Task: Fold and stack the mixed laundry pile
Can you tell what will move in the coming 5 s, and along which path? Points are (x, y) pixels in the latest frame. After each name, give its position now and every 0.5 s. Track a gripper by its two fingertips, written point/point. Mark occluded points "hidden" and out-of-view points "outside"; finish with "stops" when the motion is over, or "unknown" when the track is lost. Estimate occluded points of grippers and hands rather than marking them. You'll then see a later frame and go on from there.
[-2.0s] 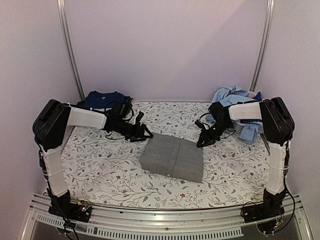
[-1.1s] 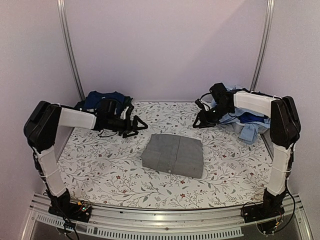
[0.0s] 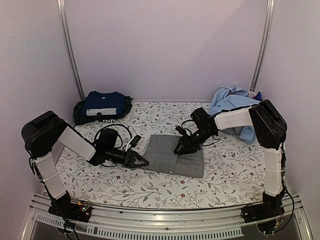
robot's left gripper: (147, 164)/(148, 164) (139, 166)/(147, 164) (129, 133)/(137, 127) (161, 155)/(168, 152) (159, 171)/(165, 164) (165, 149)/(171, 143) (159, 161)/(166, 156) (167, 135)/(173, 129) (160, 139)/(165, 132) (149, 121)/(160, 125) (184, 169)/(187, 179)
robot's right gripper: (175, 153)/(179, 154) (175, 149)/(180, 150) (185, 117)/(196, 117) (179, 150)/(185, 156) (177, 166)/(182, 175) (175, 138)/(178, 148) (175, 155)/(179, 164) (176, 121)/(177, 131) (175, 133)/(177, 143) (188, 113)/(191, 122) (202, 140)/(209, 151)

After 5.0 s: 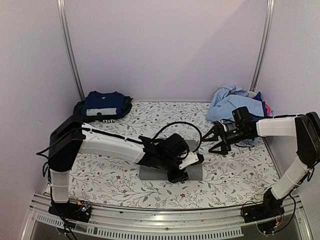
gray button-up shirt: (171, 160) (171, 160) (170, 157) (169, 155) (169, 155) (169, 156) (172, 155) (203, 152) (224, 150) (203, 152) (180, 159)
robot's left gripper: (184, 169)/(187, 179) (194, 176)/(195, 184) (193, 173)/(193, 173) (193, 165)/(193, 165) (193, 165)/(193, 165) (192, 169)/(192, 169) (180, 154)/(185, 164) (140, 126)/(156, 131) (135, 136)/(150, 139) (121, 138)/(137, 138) (114, 143)/(128, 138)
robot's right gripper: (202, 140)/(209, 151) (203, 144)/(211, 155) (204, 153)/(211, 166) (193, 154)/(198, 167) (187, 151)/(190, 161) (183, 149)/(185, 156) (183, 150)/(183, 151) (207, 139)/(207, 140) (241, 133)/(242, 133) (179, 137)/(180, 137) (143, 145)/(155, 149)

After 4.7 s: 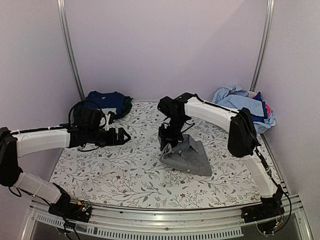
gray button-up shirt: (186, 155) (176, 161) (176, 161) (176, 161) (176, 161) (175, 162) (170, 164) (171, 163) (171, 160) stops
robot's left gripper: (115, 140)/(130, 138) (122, 141)/(134, 136) (147, 154)/(152, 153) (136, 152)/(139, 151) (139, 148)/(148, 144) (146, 149)/(147, 149) (140, 146)/(146, 144) (146, 149)/(146, 148) (144, 147)/(144, 147) (134, 139)/(140, 136) (156, 142)/(159, 141)
robot's right gripper: (162, 149)/(166, 150) (156, 138)/(164, 143) (192, 156)/(197, 159) (179, 159)/(184, 162) (201, 139)/(206, 143) (192, 153)/(193, 154) (196, 151)/(199, 154) (195, 151)/(195, 151) (193, 148)/(194, 148) (190, 142)/(198, 143) (183, 140)/(186, 140)

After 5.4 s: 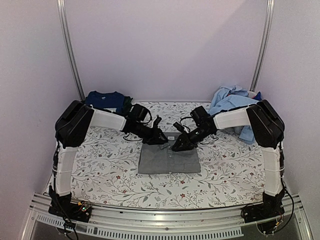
gray button-up shirt: (170, 155) (168, 151) (169, 151) (169, 151) (169, 151) (171, 148) (170, 148) (168, 141) (157, 119) (133, 104) (123, 93)
robot's left gripper: (163, 142)/(167, 141) (128, 128)/(140, 121) (107, 136)/(117, 124) (100, 142)/(109, 129) (103, 146)/(111, 133) (123, 150)/(132, 137) (146, 151)/(152, 140) (153, 144)/(153, 144) (144, 116)/(145, 115) (123, 101)/(123, 101) (117, 80)/(118, 80)
robot's right gripper: (173, 150)/(175, 151) (168, 144)/(174, 145) (148, 153)/(153, 147) (141, 176)/(146, 166) (145, 167)/(145, 167) (144, 154)/(144, 154) (139, 149)/(139, 149) (138, 152)/(144, 145) (169, 126)/(182, 118) (171, 131)/(185, 124) (167, 130)/(181, 123)

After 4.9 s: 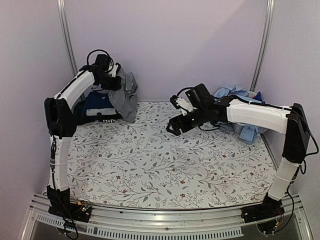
gray button-up shirt: (124, 96) (122, 86) (114, 94) (104, 98) (99, 98) (99, 100) stops
robot's left gripper: (119, 87)/(120, 87) (115, 78)/(116, 78) (104, 86)/(104, 86) (93, 99)/(93, 99) (87, 98)/(90, 97) (76, 97)/(86, 93) (78, 113)/(85, 107) (78, 117)/(81, 114) (74, 114)/(77, 110) (68, 110)/(74, 103) (79, 114)/(82, 110)
robot's right gripper: (167, 130)/(181, 123) (167, 130)/(181, 123) (167, 128)/(181, 122) (165, 128)/(180, 122) (164, 130)/(179, 123) (164, 132)/(179, 126) (166, 137)/(181, 130) (168, 138)/(183, 131) stops

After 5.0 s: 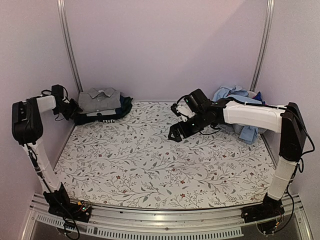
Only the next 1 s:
robot's left gripper: (79, 114)/(82, 110) (78, 110)/(78, 109) (73, 108)/(85, 98)
robot's right gripper: (169, 138)/(184, 131) (169, 138)/(184, 131) (173, 133)/(189, 127)

